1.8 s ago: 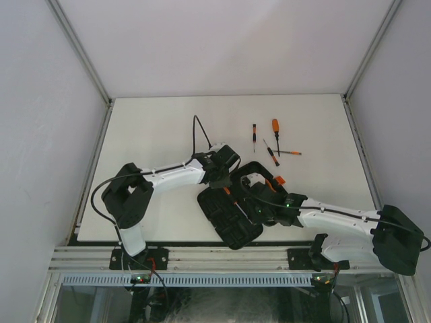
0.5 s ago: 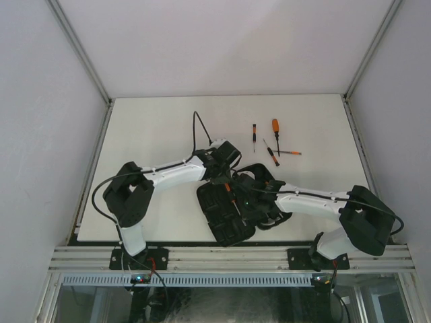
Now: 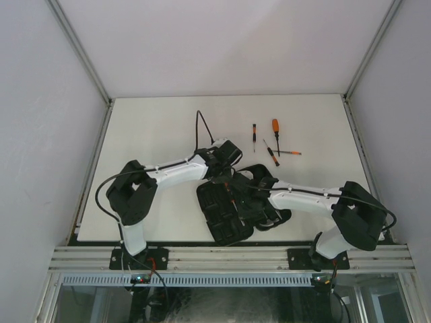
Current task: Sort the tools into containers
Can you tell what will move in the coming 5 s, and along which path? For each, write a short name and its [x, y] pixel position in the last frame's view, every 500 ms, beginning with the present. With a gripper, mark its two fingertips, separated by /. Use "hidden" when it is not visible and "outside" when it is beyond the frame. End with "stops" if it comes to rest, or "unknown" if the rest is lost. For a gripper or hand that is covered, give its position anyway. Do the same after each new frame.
black tool case: [244, 205] [244, 205] [244, 205] [246, 206] [246, 206] [247, 206] [246, 206] [242, 205] [238, 204] [232, 203] [232, 203]
long slim orange-and-black screwdriver: [234, 202] [234, 202] [234, 202] [237, 204] [237, 204] [238, 204] [237, 204] [232, 203] [228, 201] [222, 199] [222, 199]
robot's left gripper: [225, 182]/[225, 182] [225, 183]/[225, 183] [225, 181]/[225, 181] [220, 178]/[222, 178] [217, 161]/[224, 161] [196, 184]/[204, 183] [195, 197]/[202, 196] [199, 195]/[201, 195] [194, 187]/[195, 186] [186, 182]/[191, 181] [178, 174]/[186, 172]
robot's right gripper: [243, 219]/[243, 219] [243, 220]/[243, 220] [242, 218]/[242, 218] [242, 214]/[246, 213] [247, 200]/[255, 198] [269, 196]/[277, 197] [269, 200]/[277, 200] [277, 194]/[285, 195] [281, 193]/[289, 195] [283, 182]/[291, 184] [284, 154]/[293, 157]

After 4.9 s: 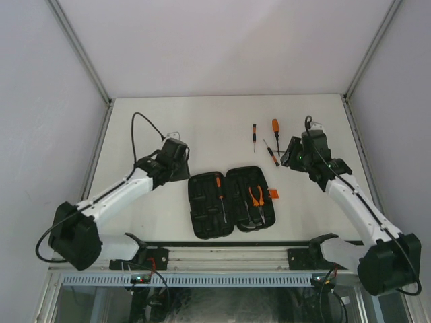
large orange-handled screwdriver: [277, 136] [277, 136] [277, 136] [277, 136] [277, 136] [277, 136] [277, 136] [279, 132] [278, 124] [252, 156] [229, 189]
robot's left gripper: [181, 174]/[188, 173] [167, 177]/[179, 175] [162, 180]/[175, 180] [161, 181]/[174, 181] [162, 182]/[175, 182] [161, 181]/[175, 181] [160, 181]/[173, 180] [161, 180]/[174, 180] [157, 177]/[171, 176] [161, 178]/[174, 177] [163, 183]/[175, 182]
robot's right gripper: [284, 159]/[293, 161] [280, 137]/[288, 139] [273, 127]/[282, 129] [274, 124]/[284, 124] [274, 128]/[282, 128] [273, 130]/[280, 130] [275, 133]/[278, 133] [279, 128]/[282, 128] [279, 115]/[283, 116] [250, 151]/[253, 151] [216, 187]/[218, 183]

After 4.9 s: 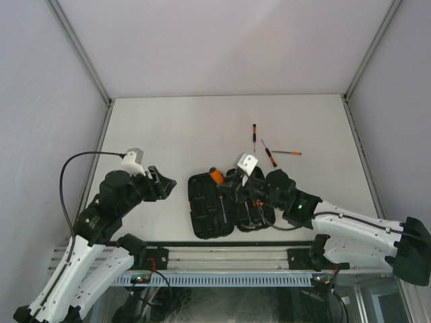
large orange-handled screwdriver: [229, 188] [227, 197] [226, 204] [226, 202] [225, 197] [221, 192] [216, 187] [211, 181] [210, 179] [213, 177] [215, 176]
robot's left gripper: [163, 182]/[175, 181] [170, 190]/[182, 191] [192, 194]/[204, 199] [207, 198]/[216, 204] [210, 206]/[216, 210] [209, 205]/[213, 208] [204, 198]/[209, 200] [202, 193]/[206, 195] [202, 191]/[206, 193] [207, 189]/[211, 191] [208, 189]/[211, 191]
robot's right gripper: [219, 183]/[221, 179] [214, 201]/[214, 196] [219, 208]/[218, 204] [217, 204]/[216, 201] [217, 200]/[216, 196] [219, 204]/[216, 193] [223, 206]/[223, 189] [227, 199]/[236, 184] [232, 183]/[242, 184] [220, 175]/[225, 181] [212, 177]/[216, 182]

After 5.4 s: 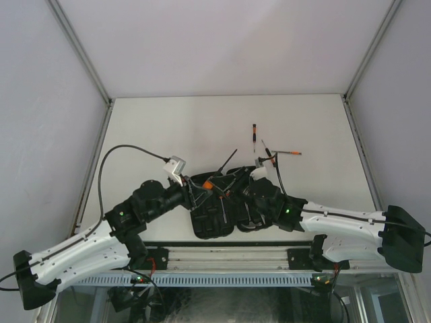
large orange-handled screwdriver: [215, 175] [225, 172] [244, 175] [247, 181] [246, 188] [244, 196] [235, 201] [221, 207] [224, 211] [223, 214] [223, 215]
robot's left gripper: [208, 188]/[211, 190] [202, 186]/[212, 191] [187, 189]/[202, 190] [172, 194]/[187, 190] [178, 203]/[192, 199] [192, 205]/[203, 203] [193, 208]/[205, 206] [183, 207]/[196, 205] stops
robot's right gripper: [210, 180]/[211, 182] [218, 177]/[220, 179] [241, 179]/[244, 181] [245, 194]/[249, 195] [243, 201]/[247, 200] [242, 204]/[246, 203] [234, 209]/[238, 209] [219, 214]/[223, 213] [223, 220]/[227, 219] [222, 223]/[226, 222] [221, 225]/[228, 223]

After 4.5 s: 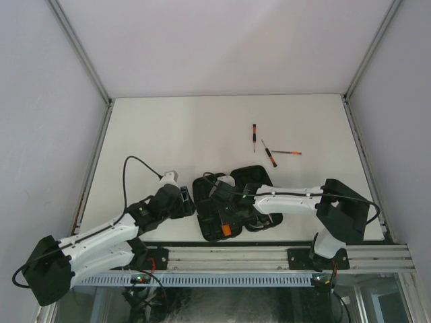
robot's left gripper: [183, 208]/[195, 206] [183, 207]/[195, 204] [179, 205]/[192, 203] [179, 201]/[192, 200] [180, 202]/[192, 200] [179, 202]/[193, 201] [172, 196]/[193, 194] [165, 192]/[187, 188] [167, 191]/[190, 187] [172, 189]/[194, 187] [173, 189]/[194, 187]
robot's right gripper: [222, 223]/[226, 222] [221, 225]/[228, 223] [218, 222]/[228, 219] [221, 220]/[226, 219] [222, 218]/[225, 217] [222, 220]/[224, 220] [217, 217]/[220, 215] [219, 210]/[225, 208] [219, 208]/[223, 207] [221, 216]/[224, 215] [222, 219]/[224, 219]

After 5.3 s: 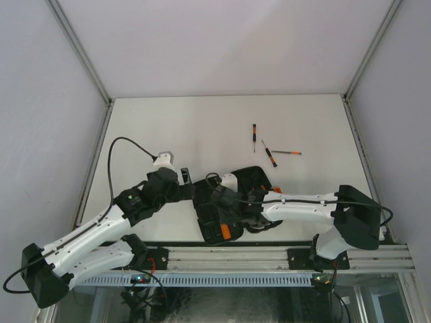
robot's left gripper: [172, 189]/[193, 187] [171, 184]/[192, 181] [172, 183]/[193, 181] [179, 187]/[198, 184] [191, 190]/[206, 187] [198, 194]/[208, 191] [204, 195]/[212, 193] [192, 188]/[200, 186] [192, 197]/[198, 196] stops
robot's right gripper: [220, 218]/[223, 217] [218, 211]/[223, 210] [218, 213]/[222, 212] [220, 221]/[223, 220] [224, 227]/[226, 227] [224, 228]/[226, 227] [224, 227]/[226, 227] [222, 220]/[225, 220] [217, 213]/[220, 212] [221, 215]/[223, 215] [222, 217]/[223, 217]

